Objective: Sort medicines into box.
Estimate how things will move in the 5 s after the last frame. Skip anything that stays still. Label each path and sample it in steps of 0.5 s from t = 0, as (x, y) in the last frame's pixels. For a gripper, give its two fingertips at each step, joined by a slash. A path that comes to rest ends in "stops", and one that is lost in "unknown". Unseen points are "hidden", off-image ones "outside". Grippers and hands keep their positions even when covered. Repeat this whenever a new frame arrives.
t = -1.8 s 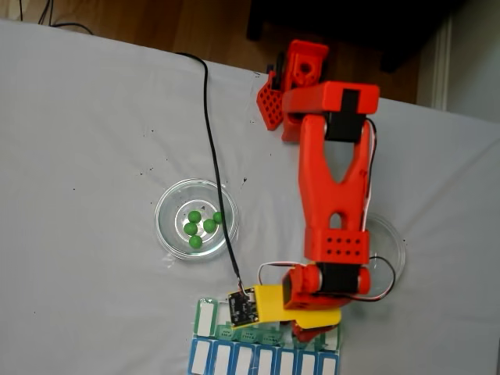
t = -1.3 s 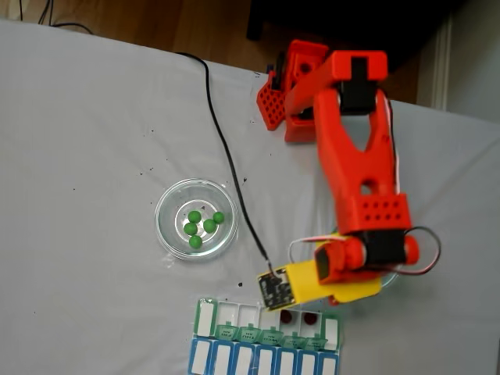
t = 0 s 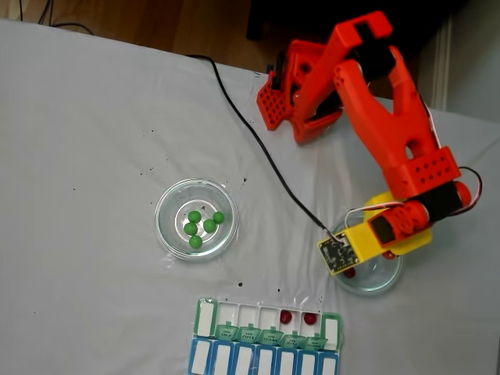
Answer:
red and yellow gripper: (375, 249)/(370, 235) (368, 245)/(365, 230) (361, 240)/(360, 227) (358, 246)/(359, 229) (355, 252)/(358, 232) (355, 254)/(361, 232) (357, 253)/(365, 230) (357, 252)/(367, 229) (352, 248)/(364, 227) (348, 246)/(361, 225) (348, 244)/(361, 225)

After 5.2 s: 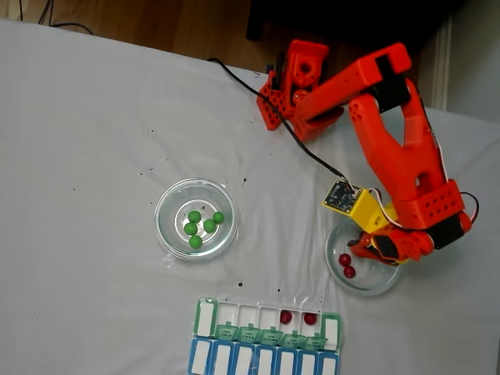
red and yellow gripper: (349, 244)/(362, 225) (349, 242)/(361, 225) (350, 239)/(361, 226) (355, 236)/(361, 228) (356, 240)/(358, 232) (347, 239)/(348, 232) (349, 241)/(349, 234) (354, 244)/(353, 236) (365, 250)/(360, 234) (366, 255)/(361, 235) (366, 258)/(360, 235)

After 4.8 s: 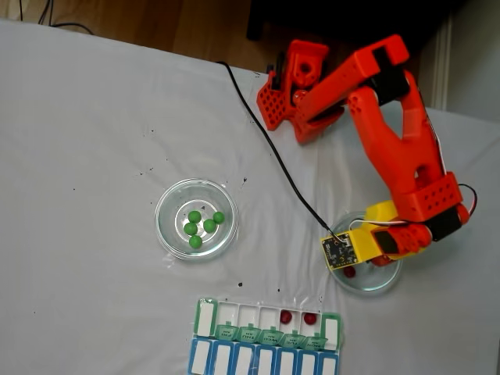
red pill: hidden hidden hidden (359, 237) (356, 236) (352, 234) (348, 233) (348, 233) (348, 233) (346, 234) (343, 234)
red and yellow gripper: (366, 258)/(361, 235) (365, 259)/(359, 234) (364, 251)/(358, 231) (362, 246)/(357, 233) (361, 246)/(357, 235) (360, 247)/(358, 236) (359, 249)/(356, 241) (359, 249)/(357, 241) (361, 250)/(358, 238) (359, 251)/(355, 237) (357, 253)/(351, 236)

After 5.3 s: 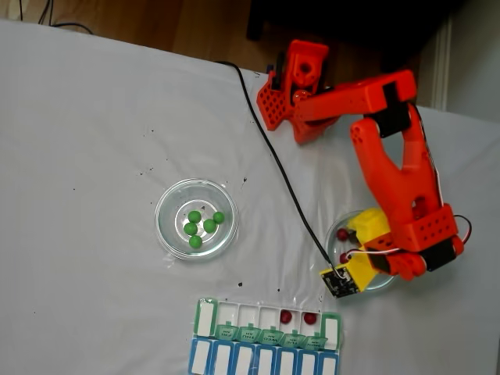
red pill: (342, 234) (336, 248) (336, 251) hidden hidden hidden hidden hidden hidden hidden hidden
red pill: (345, 258) (345, 258) (345, 258) hidden hidden hidden (345, 268) stops
red and yellow gripper: (356, 253)/(349, 235) (354, 254)/(348, 237) (355, 255)/(351, 241) (352, 262)/(349, 245) (349, 266)/(348, 248) (346, 265)/(344, 247) (343, 264)/(341, 246) (340, 263)/(339, 244) stops

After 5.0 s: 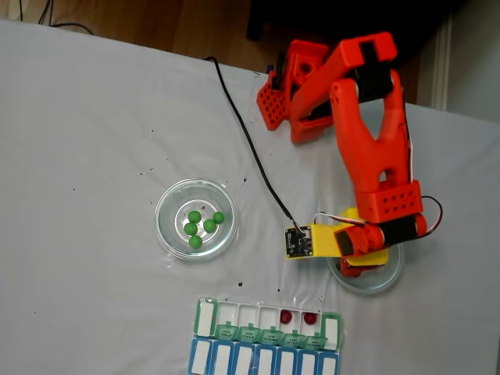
red pill: (343, 266) (343, 266) (343, 266) (343, 266) hidden hidden hidden hidden hidden hidden (353, 259)
red and yellow gripper: (339, 266)/(338, 241) (338, 266)/(338, 241) (338, 265)/(337, 245) (337, 263)/(337, 245) (337, 261)/(336, 245) (337, 260)/(336, 245) (337, 259)/(336, 246) (338, 259)/(336, 246) (342, 259)/(339, 246) (352, 257)/(348, 244) (361, 254)/(357, 242)

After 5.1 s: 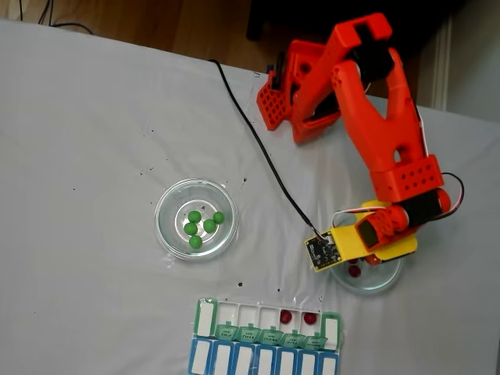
red pill: hidden (339, 277) (316, 294) hidden hidden hidden hidden hidden hidden hidden hidden
red and yellow gripper: (363, 254)/(359, 241) (347, 276)/(345, 263) (316, 301)/(316, 288) (271, 317)/(273, 304) (270, 323)/(273, 309) (268, 322)/(271, 309) (267, 321)/(270, 307) (267, 320)/(270, 304) (262, 317)/(266, 299) (252, 309)/(257, 292) (242, 302)/(248, 285)

